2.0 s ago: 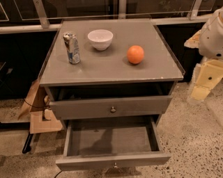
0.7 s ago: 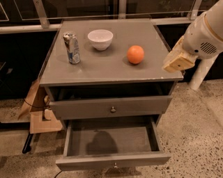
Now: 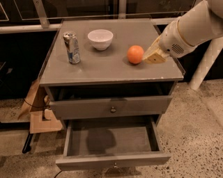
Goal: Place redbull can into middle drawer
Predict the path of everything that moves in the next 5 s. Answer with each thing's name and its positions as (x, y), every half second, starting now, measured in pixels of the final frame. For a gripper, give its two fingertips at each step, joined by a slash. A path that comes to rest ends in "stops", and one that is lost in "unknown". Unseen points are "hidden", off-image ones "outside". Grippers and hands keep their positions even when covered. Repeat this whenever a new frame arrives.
robot gripper: (144, 61)/(144, 57) (125, 54)/(125, 50) (115, 51)/(116, 48) (110, 51)/(110, 47) (100, 48)/(101, 46) (91, 46)/(92, 43) (84, 46)/(84, 42) (79, 50)/(82, 41) (75, 54)/(80, 39) (72, 56)/(80, 36) (70, 59)/(80, 33)

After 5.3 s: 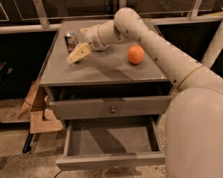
blue and silver Red Bull can: (73, 47) (73, 47) (72, 47) (72, 47) (73, 46) (73, 46) (72, 57) (72, 58) (74, 66) (76, 78) (79, 90)
robot gripper: (68, 60)/(80, 31) (65, 59)/(74, 33) (64, 55)/(70, 36) (64, 51)/(68, 38) (64, 50)/(69, 37) (64, 49)/(69, 36) (63, 60)/(68, 47) (63, 61)/(68, 47) (64, 69)/(69, 55) (65, 81)/(72, 67) (67, 94)/(74, 78)

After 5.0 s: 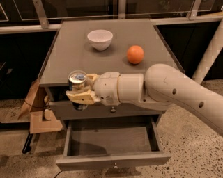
blue and silver Red Bull can: (79, 90) (81, 97) (89, 114) (93, 124) (99, 129) (105, 132) (113, 134) (113, 134) (115, 135) stops
robot gripper: (67, 94)/(74, 78) (70, 100)/(77, 85) (79, 117)/(85, 103) (84, 127)/(90, 113) (91, 133)/(96, 119) (98, 135)/(103, 123) (107, 138)/(111, 126) (107, 138)/(111, 127) (108, 139)/(113, 128) (109, 139)/(113, 128) (110, 139)/(114, 128)

